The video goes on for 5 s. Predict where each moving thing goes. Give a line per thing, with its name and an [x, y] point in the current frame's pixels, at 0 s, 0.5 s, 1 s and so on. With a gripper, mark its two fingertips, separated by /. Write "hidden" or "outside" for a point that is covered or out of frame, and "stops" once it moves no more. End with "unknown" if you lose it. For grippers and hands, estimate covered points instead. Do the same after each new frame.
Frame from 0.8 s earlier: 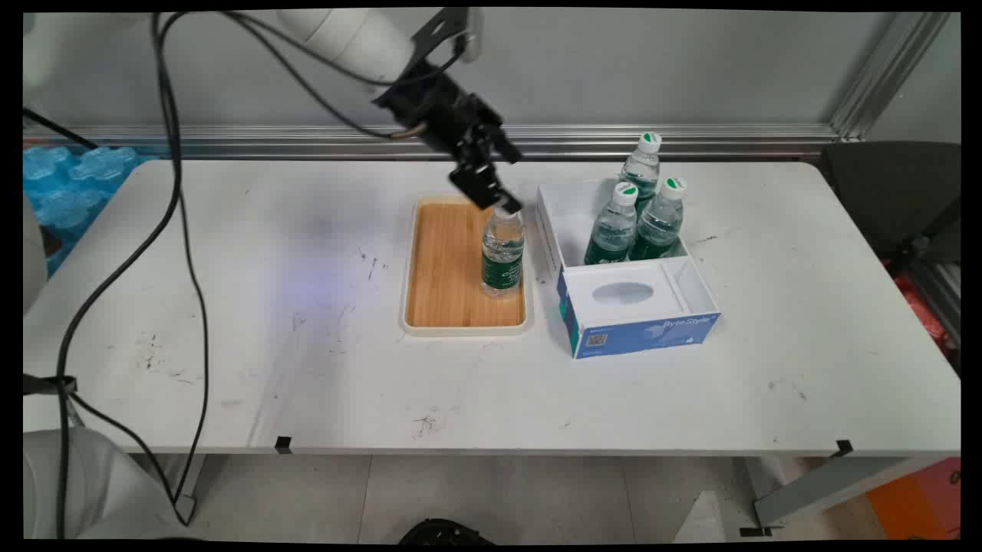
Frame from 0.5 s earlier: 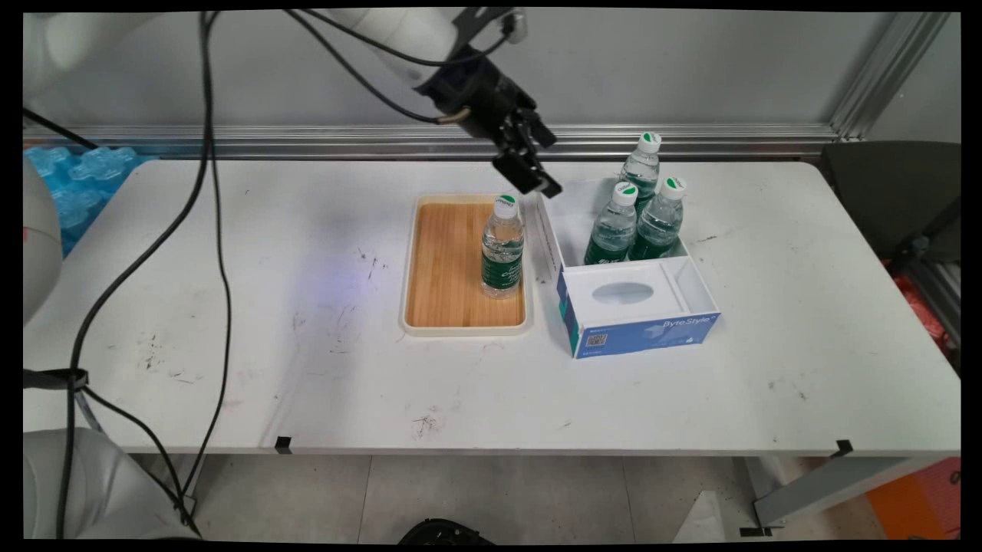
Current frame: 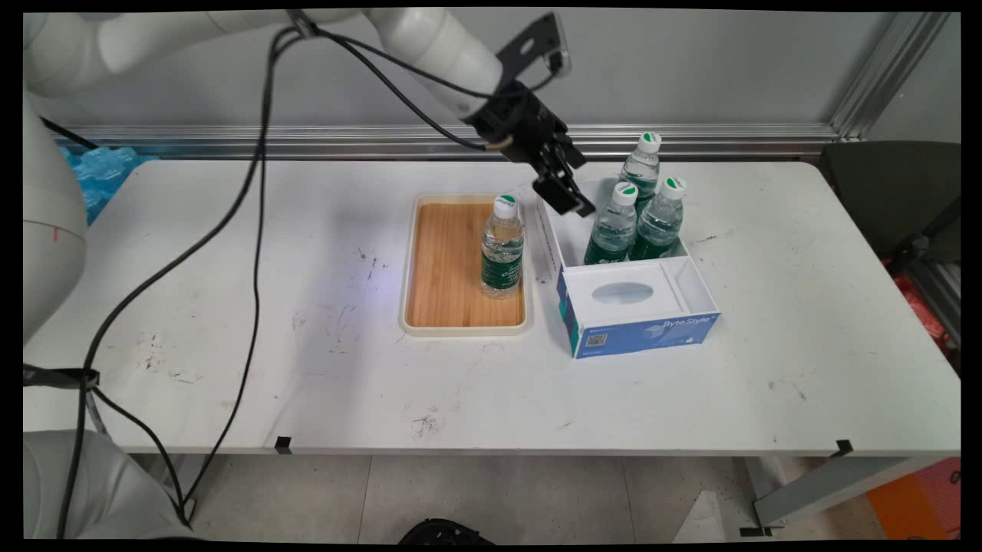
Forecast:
water bottle with green label: [611, 236] [611, 236] [614, 233] [616, 227] [617, 213] [614, 193] [589, 200] [525, 232] [453, 252] [420, 251] [428, 247]
black robot gripper: [588, 212]/[580, 163] [611, 232]/[602, 184] [625, 232]/[617, 195] [635, 227]/[626, 197] [640, 213]/[630, 182] [639, 190]/[631, 157] [613, 198]/[610, 163] [544, 233]/[544, 193] [469, 255]/[472, 215] [435, 254]/[439, 215] [442, 248]/[445, 211]

